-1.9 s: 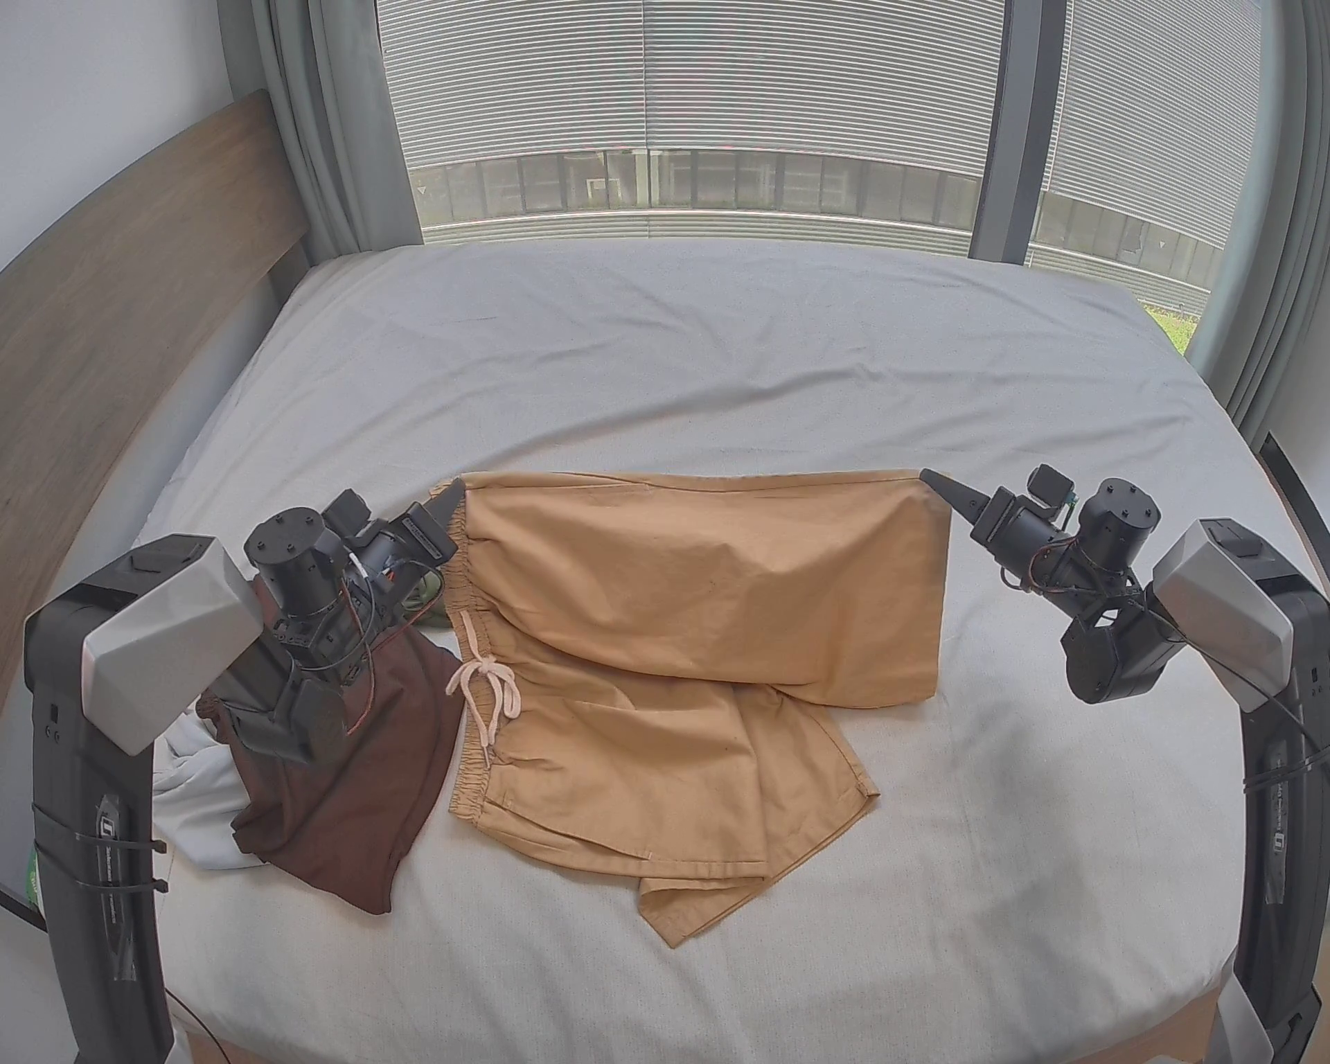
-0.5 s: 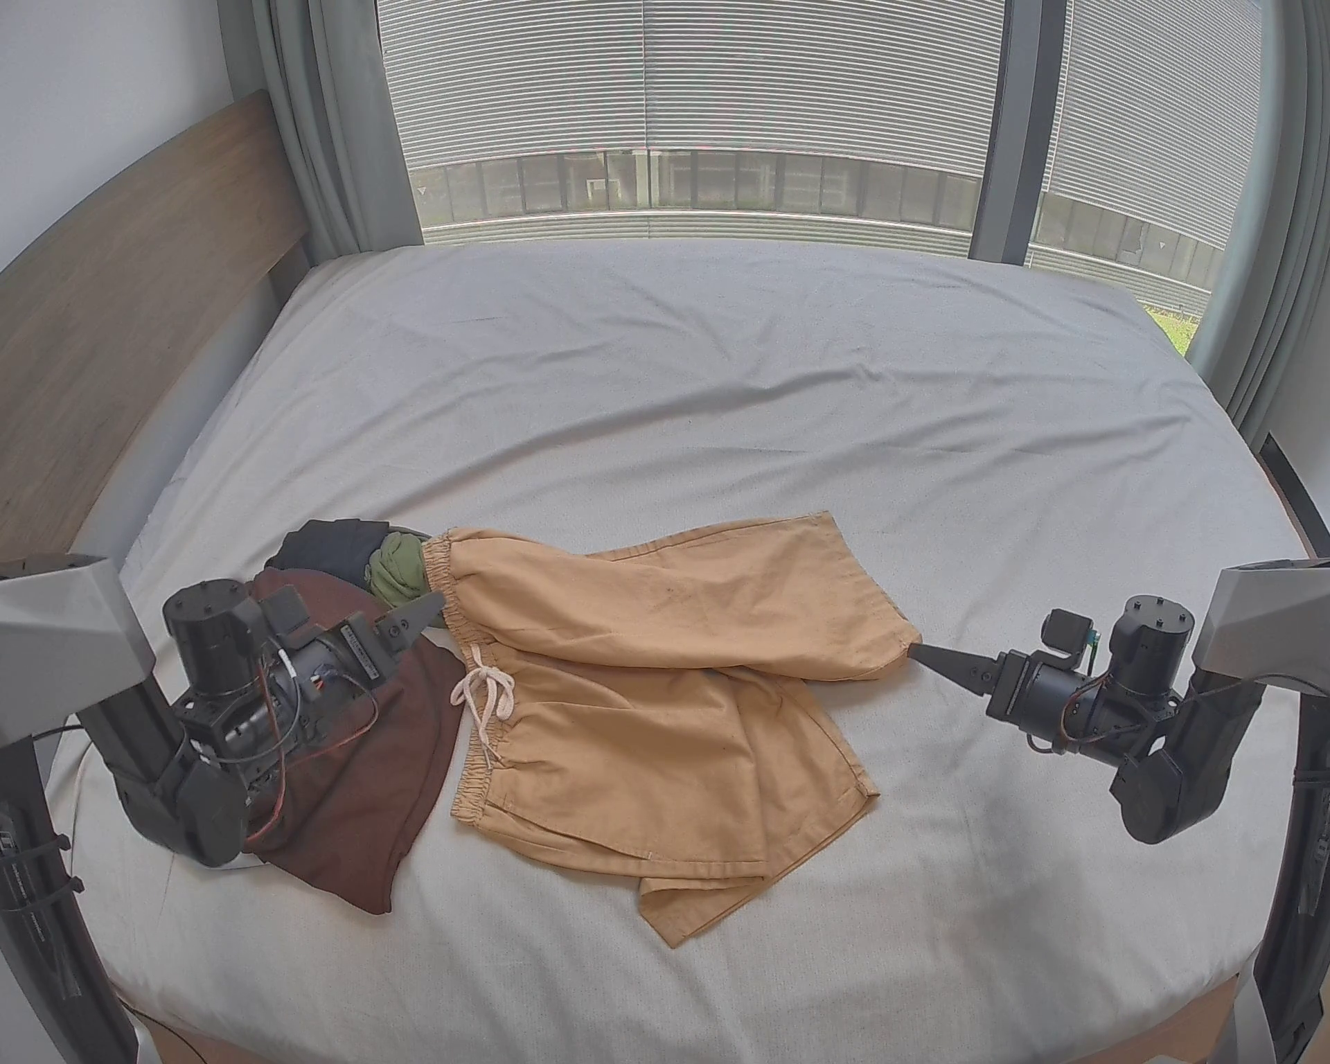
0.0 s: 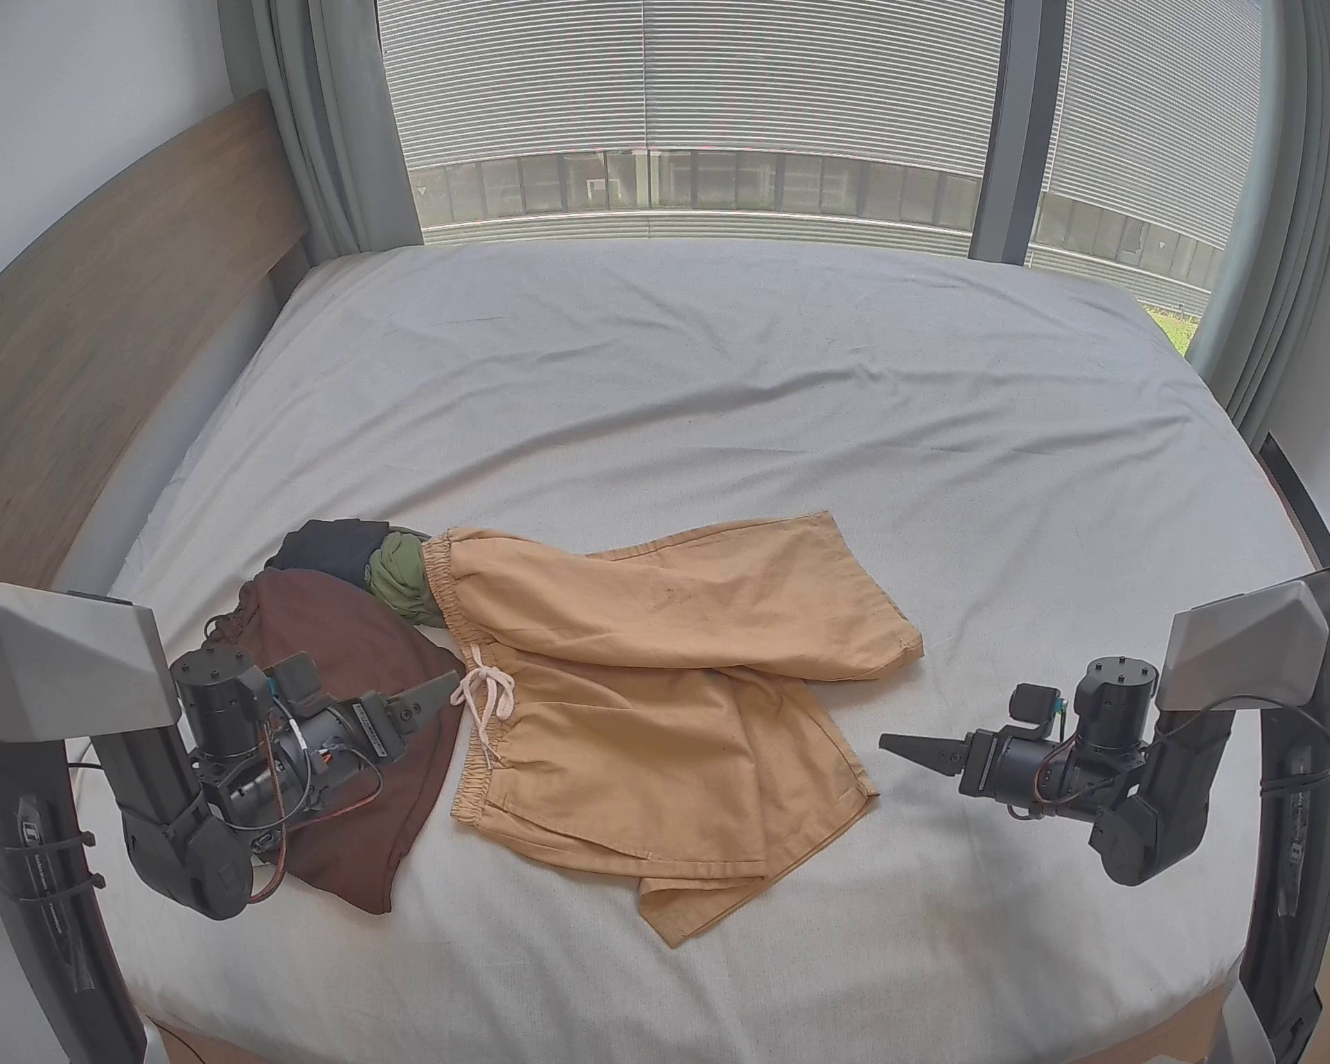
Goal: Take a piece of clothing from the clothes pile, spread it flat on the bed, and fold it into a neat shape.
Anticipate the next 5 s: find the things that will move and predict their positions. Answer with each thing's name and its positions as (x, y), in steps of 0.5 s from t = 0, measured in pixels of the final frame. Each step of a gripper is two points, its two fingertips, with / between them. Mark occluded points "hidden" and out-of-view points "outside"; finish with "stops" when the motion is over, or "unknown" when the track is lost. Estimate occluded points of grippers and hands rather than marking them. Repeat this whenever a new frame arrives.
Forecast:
robot's left gripper: (386, 692)/(452, 676) (393, 710)/(460, 695) (400, 717)/(467, 702) (403, 717)/(470, 704) (405, 721)/(472, 708) (405, 724)/(473, 710) (407, 725)/(475, 712) (411, 729)/(479, 717) (412, 732)/(480, 720) (412, 756)/(480, 743) (433, 803)/(499, 786)
robot's right gripper: (885, 733)/(926, 739) (862, 759)/(908, 763) (842, 774)/(889, 776) (816, 786)/(869, 785) (840, 796)/(846, 796) (892, 742)/(895, 742) (914, 684)/(917, 685) (920, 648)/(923, 649) (915, 639)/(920, 641) (903, 647)/(959, 661) (903, 643)/(960, 657)

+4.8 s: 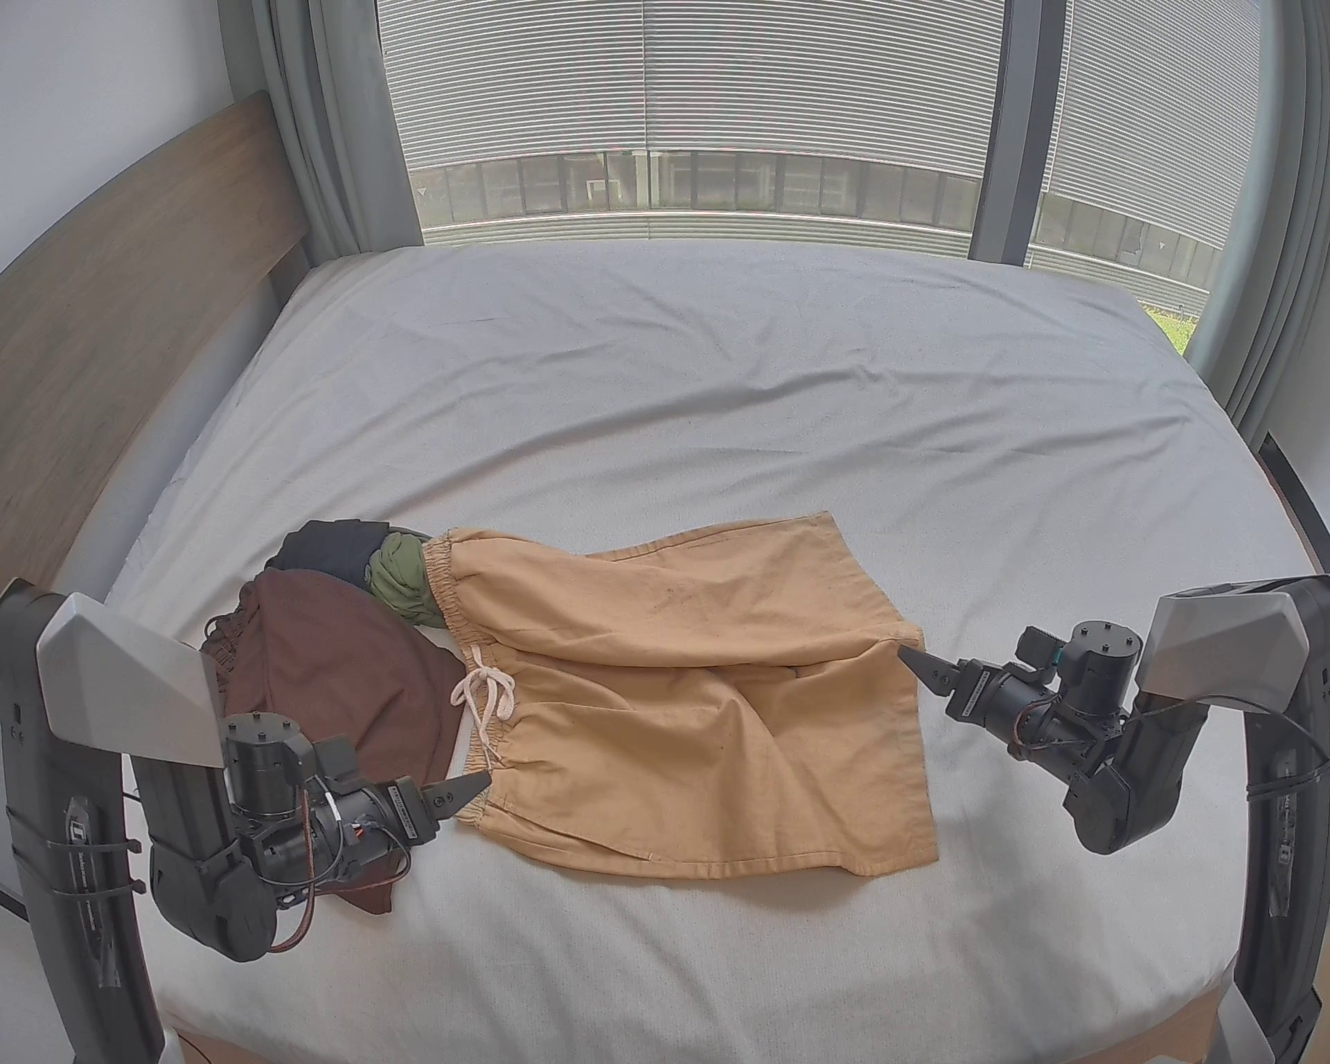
tan drawstring shorts: (686, 702) (686, 702) (686, 702) (686, 702) (686, 702) (686, 703) (686, 706) (686, 708) (689, 720) (692, 734) (695, 747)
robot's left gripper: (418, 788)/(485, 774) (446, 809)/(512, 792) (446, 808)/(512, 789) (476, 800)/(481, 799) (474, 803)/(479, 801) (474, 804)/(480, 803) (474, 804)/(479, 803) (470, 810)/(475, 809) (449, 851)/(455, 850) (433, 890)/(439, 890) (435, 900)/(441, 900)
robot's right gripper: (905, 645)/(962, 659) (902, 641)/(960, 655) (903, 637)/(960, 651) (906, 678)/(964, 690) (900, 807)/(962, 812) (878, 836)/(937, 847) (901, 844)/(907, 845) (914, 841)/(920, 842) (940, 873)/(946, 872) (959, 902)/(965, 901) (959, 900)/(965, 899)

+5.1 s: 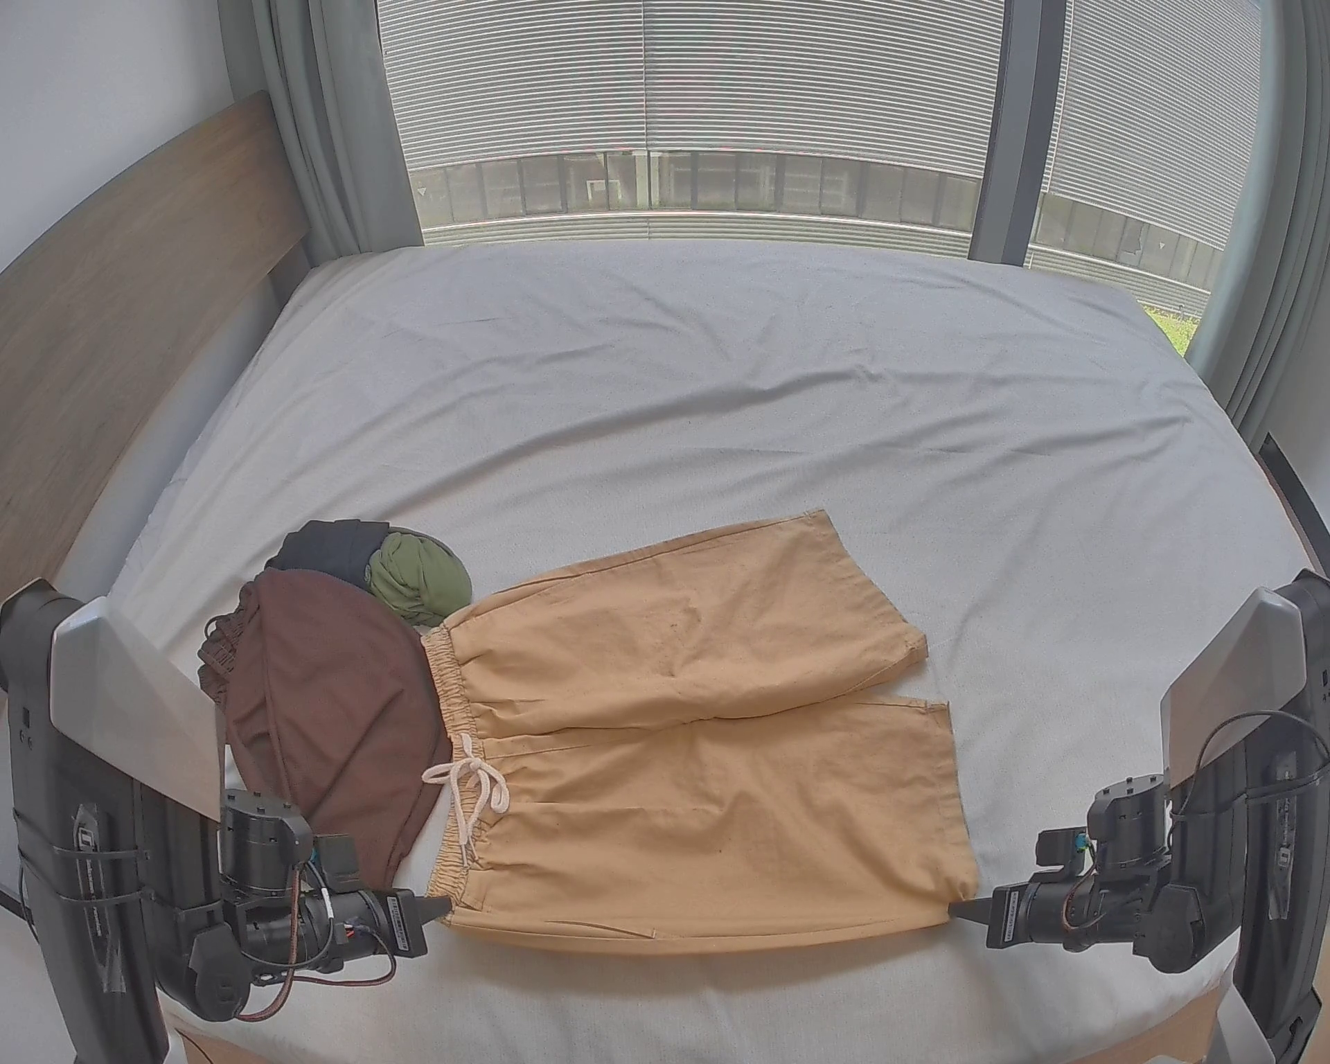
tan drawstring shorts: (696, 750) (696, 753) (696, 753) (696, 751) (697, 749) (700, 748) (703, 733) (702, 708) (700, 684) (700, 665) (702, 653)
robot's left gripper: (436, 900)/(442, 901) (437, 902)/(443, 902) (438, 900)/(444, 901) (438, 900)/(444, 900) (439, 903)/(445, 903) (436, 892)/(442, 893) (424, 855)/(430, 856) (426, 787)/(432, 787) (427, 761)/(433, 761) (423, 738)/(429, 737) (422, 715)/(427, 713)
robot's right gripper: (958, 901)/(964, 900) (925, 913)/(988, 903) (909, 909)/(969, 906) (935, 908)/(941, 908) (958, 903)/(964, 902) (970, 903)/(976, 901) (985, 867)/(991, 866) (986, 779)/(992, 777) (979, 705)/(985, 705) (967, 627)/(973, 628) (959, 559)/(965, 561)

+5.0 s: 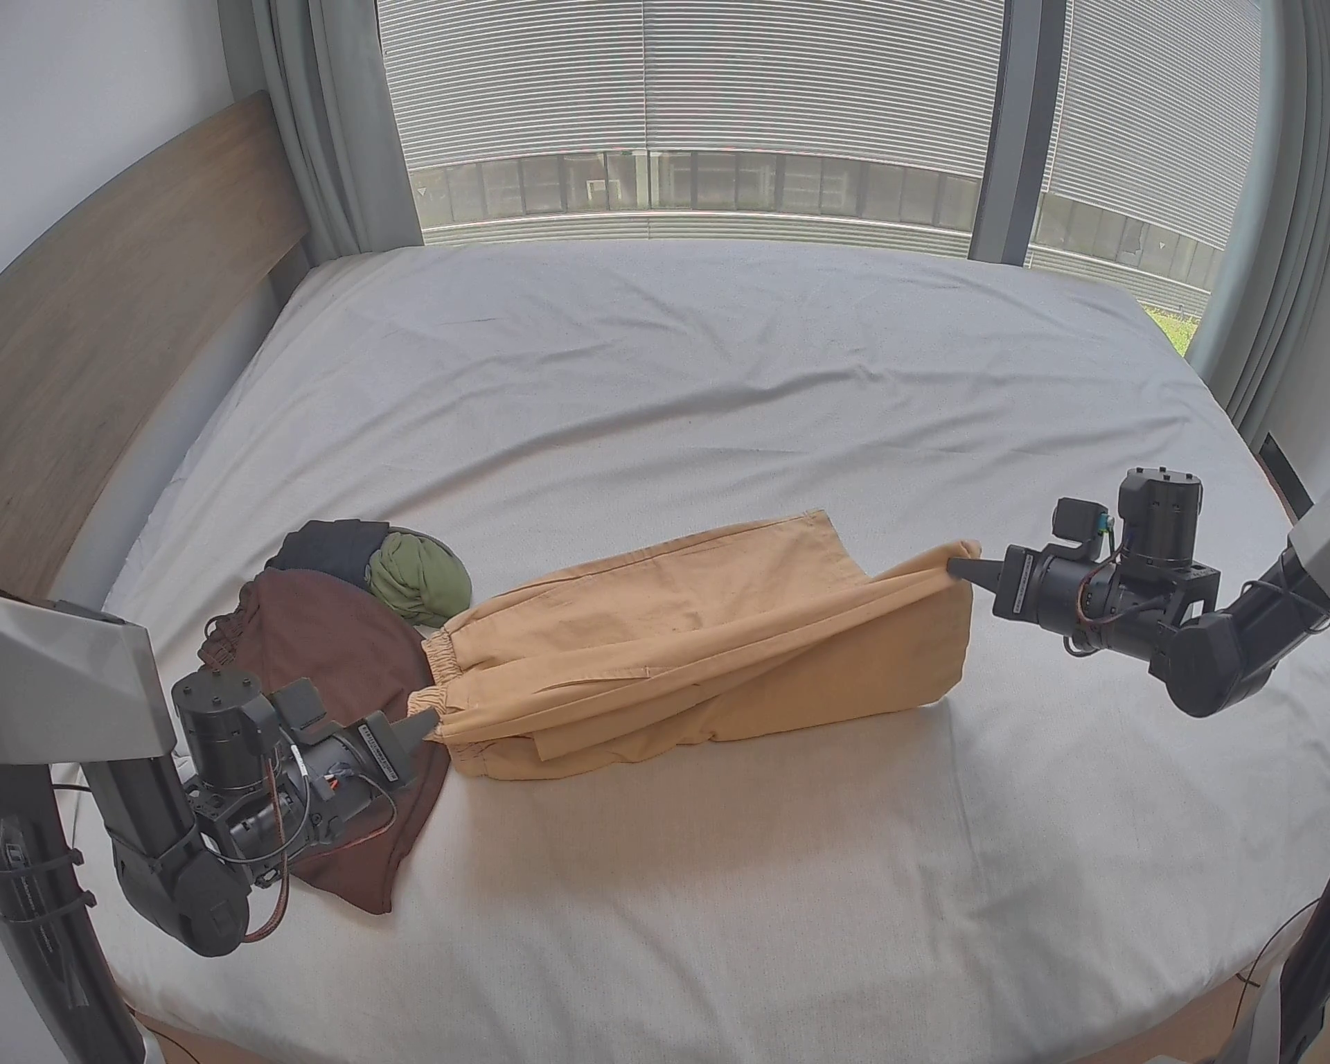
tan drawstring shorts: (702, 653) (698, 646) (694, 642) (688, 642) (682, 642) stops
robot's left gripper: (422, 715)/(427, 713) (421, 703)/(426, 700) (410, 693)/(415, 690) (409, 680)/(413, 677) (408, 667)/(413, 664) (416, 660)/(420, 656) (377, 660)/(431, 610) (383, 652)/(439, 602) (400, 649)/(466, 608) (402, 665)/(472, 632) (400, 667)/(471, 633)
robot's right gripper: (959, 559)/(965, 561) (938, 521)/(944, 523) (908, 494)/(914, 495) (894, 500)/(899, 501) (880, 491)/(884, 492) (869, 501)/(873, 502) (842, 479)/(899, 494) (850, 522)/(907, 539) (872, 565)/(925, 583) (862, 615)/(916, 633) (853, 659)/(909, 677)

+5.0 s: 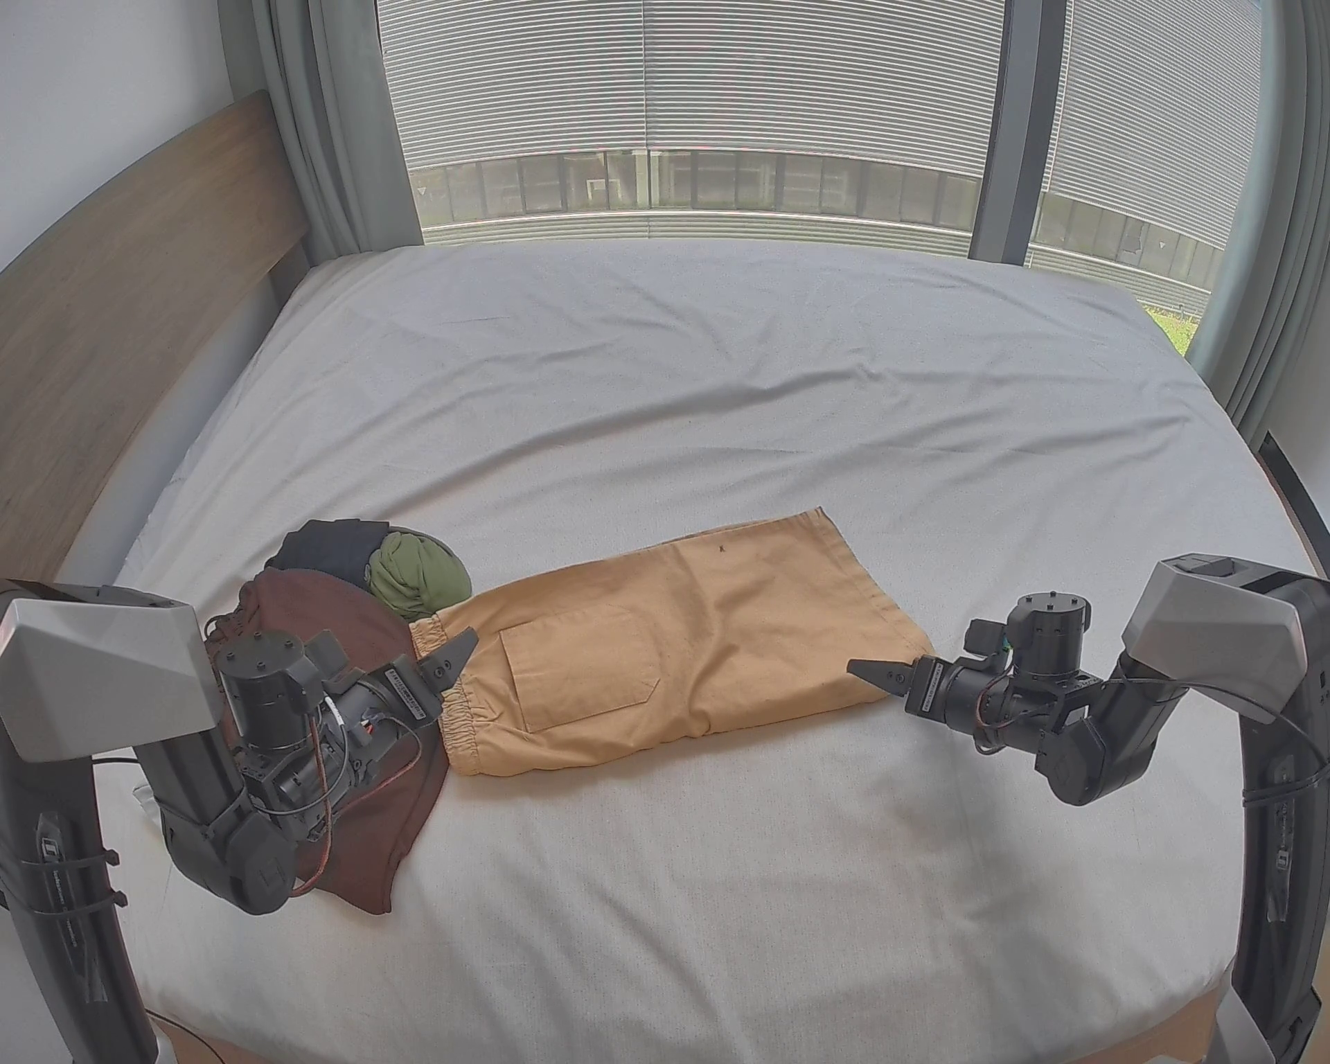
tan drawstring shorts: (675, 650) (675, 650) (675, 650) (675, 650) (675, 650) (684, 657) (713, 682) (749, 723) (764, 744) (773, 756) (773, 756)
robot's left gripper: (400, 667)/(471, 633) (399, 667)/(469, 634) (399, 668)/(469, 634) (399, 667)/(469, 633) (399, 667)/(469, 633) (400, 672)/(470, 638) (399, 673)/(469, 639) (399, 671)/(468, 636) (414, 696)/(485, 667) (429, 713)/(498, 685) (451, 736)/(517, 705)
robot's right gripper: (853, 659)/(909, 677) (825, 685)/(882, 700) (783, 673)/(841, 691) (767, 650)/(818, 675) (768, 658)/(809, 678) (788, 681)/(791, 683) (826, 707)/(830, 708) (881, 771)/(886, 771) (891, 808)/(915, 809) (865, 857)/(935, 854) (846, 806)/(913, 796)

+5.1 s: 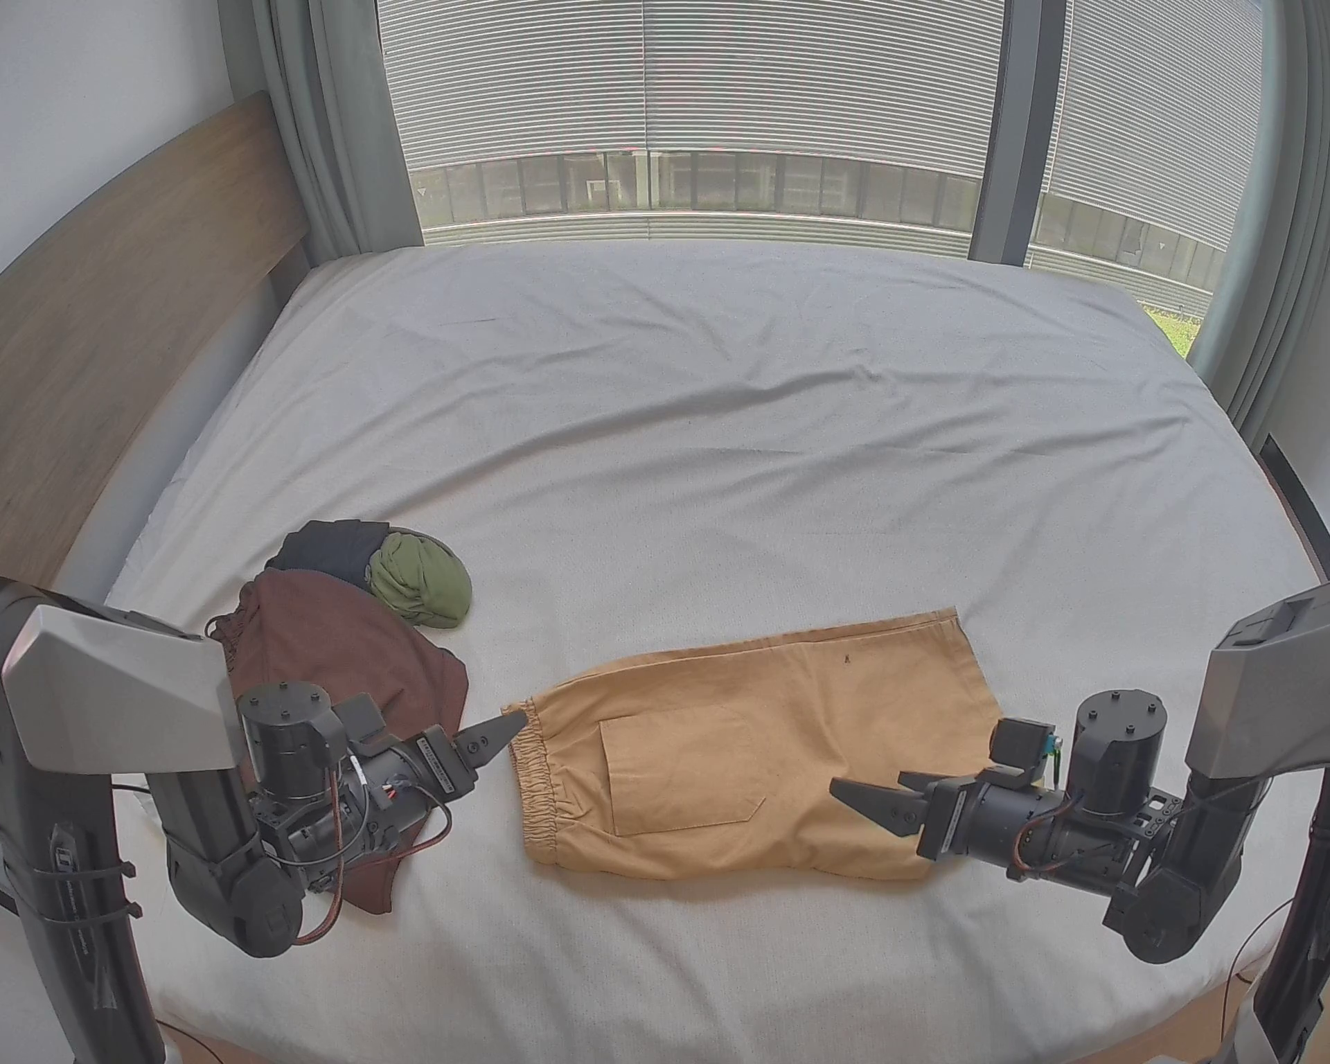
tan drawstring shorts: (773, 756) (773, 756) (773, 756) (773, 756) (773, 756) (773, 756) (752, 759) (703, 766) (657, 772) (633, 773) (648, 773)
robot's left gripper: (454, 744)/(520, 714) (475, 789)/(542, 761) (497, 802)/(562, 772) (521, 803)/(586, 775) (550, 781)/(610, 747) (570, 771)/(598, 753) (557, 764)/(563, 759) (504, 757)/(510, 751) (425, 749)/(431, 744) (406, 749)/(412, 745) (438, 730)/(446, 728)
robot's right gripper: (838, 781)/(904, 773) (824, 744)/(887, 745) (822, 744)/(885, 746) (822, 744)/(886, 746) (822, 745)/(885, 747) (820, 746)/(883, 748) (822, 745)/(885, 747) (819, 752)/(883, 754) (815, 762)/(880, 763) (813, 767)/(878, 768) (818, 757)/(882, 759)

